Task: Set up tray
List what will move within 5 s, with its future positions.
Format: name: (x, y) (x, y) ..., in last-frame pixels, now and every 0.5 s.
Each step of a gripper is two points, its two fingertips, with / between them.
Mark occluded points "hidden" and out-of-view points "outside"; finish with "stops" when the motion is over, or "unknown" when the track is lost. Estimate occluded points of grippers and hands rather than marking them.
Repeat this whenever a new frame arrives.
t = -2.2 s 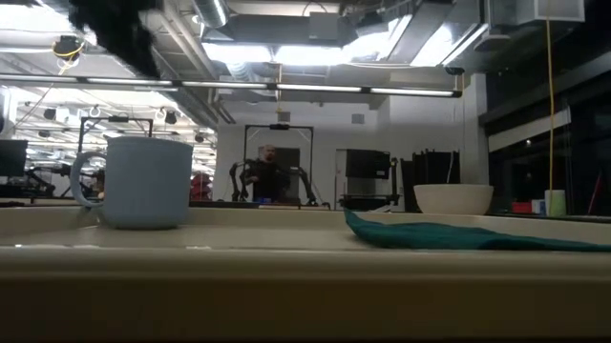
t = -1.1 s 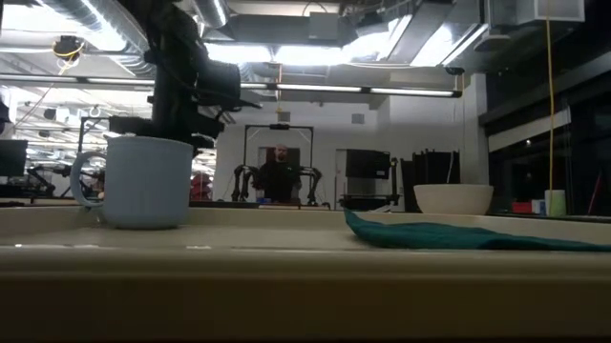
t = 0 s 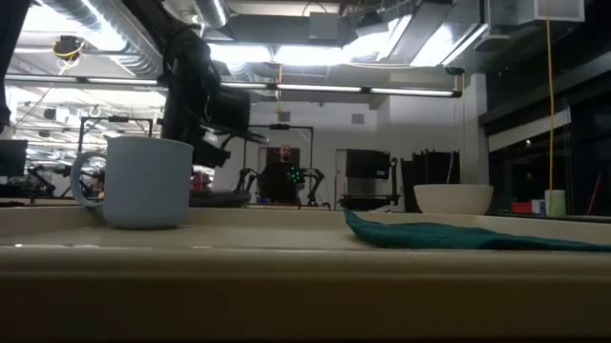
dark blue plate: (202, 199) (199, 152) (224, 49) (249, 16) (232, 30) (170, 118) (100, 196) (78, 211) stops
robot's left gripper: (166, 212)/(166, 212) (170, 147)/(170, 147) (186, 39)/(186, 39) (164, 17)/(163, 17) (89, 51)/(89, 51) outside outside outside outside outside outside

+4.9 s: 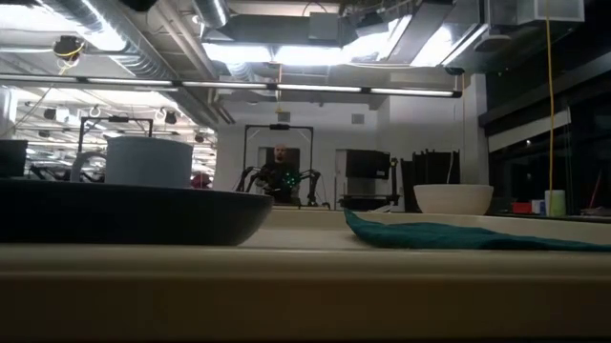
robot's right gripper: outside outside (337, 1)/(344, 16) (358, 29)/(366, 40) (391, 68)/(401, 74) (428, 88)/(438, 90) (415, 126)/(423, 127) (419, 108)/(428, 110) (438, 102)/(448, 106) (438, 139)/(449, 143) (442, 154)/(458, 158)

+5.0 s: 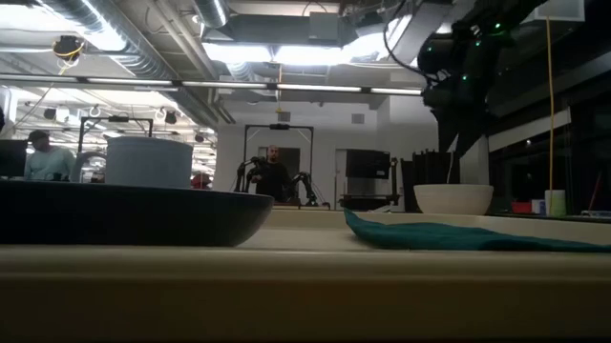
white bowl: (453, 201) (453, 201) (453, 201) (461, 201) (432, 140) (391, 92) (334, 66) (277, 40) (248, 30) (224, 8) (219, 3)
robot's right gripper: (442, 154)/(458, 158) (442, 179)/(455, 178) (447, 195)/(456, 192) (449, 196)/(450, 195) (431, 145)/(431, 145) (385, 56)/(385, 57) (346, 7)/(346, 9) outside outside outside outside

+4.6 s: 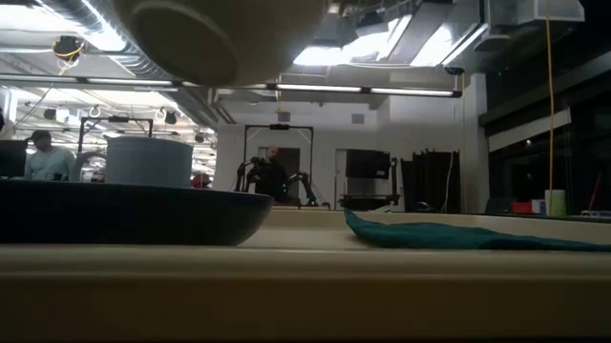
white bowl: (219, 3) (219, 3) (233, 10) (237, 12) (237, 13) (233, 11) (226, 11) (220, 17) (215, 24) (189, 37) (154, 16)
robot's left gripper: outside outside outside outside outside outside outside (110, 4)/(109, 4) outside (94, 26)/(94, 26) outside

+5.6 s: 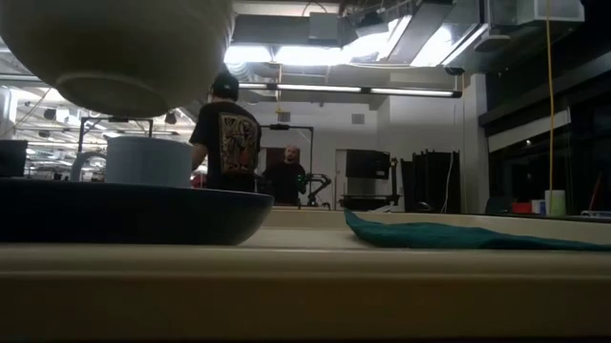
white bowl: (115, 19) (99, 40) (78, 76) (65, 106) (63, 114) (62, 122) stops

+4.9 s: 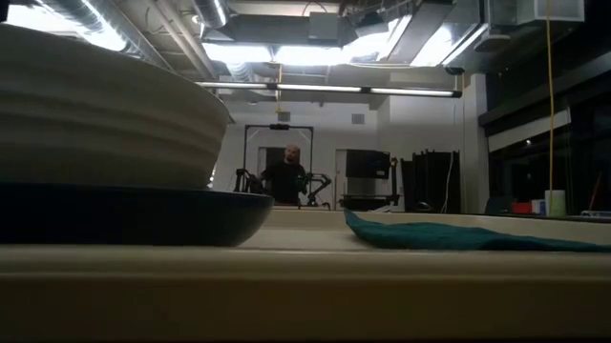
robot's right gripper: outside outside outside outside (354, 8)/(359, 25) outside/(355, 16) outside outside outside outside outside

